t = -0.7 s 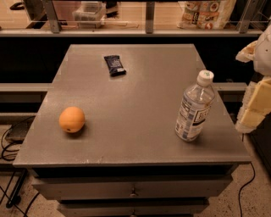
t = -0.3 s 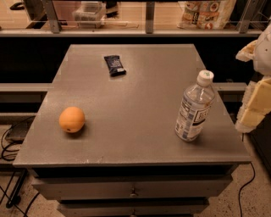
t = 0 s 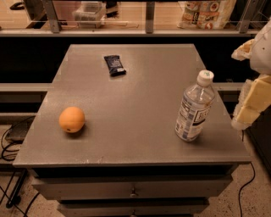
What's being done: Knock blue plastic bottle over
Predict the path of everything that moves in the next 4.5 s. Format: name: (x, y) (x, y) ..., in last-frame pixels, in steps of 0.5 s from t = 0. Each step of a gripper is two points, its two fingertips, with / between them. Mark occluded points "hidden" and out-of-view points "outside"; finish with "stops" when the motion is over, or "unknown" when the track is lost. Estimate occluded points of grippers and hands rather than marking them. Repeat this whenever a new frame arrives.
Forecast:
clear plastic bottle with blue label: (194, 108) (194, 108) (194, 108) (194, 109) (191, 109) (189, 100) (186, 88) (183, 83) (184, 86) (184, 88)
robot gripper: (235, 126)/(232, 56) (225, 128)/(220, 63) (213, 132)/(206, 70) (200, 133)/(192, 79) (185, 125)/(179, 91) (180, 114)/(176, 85) (175, 102)/(171, 78) (172, 99)/(168, 76) (173, 101)/(170, 79) (174, 102)/(171, 81)

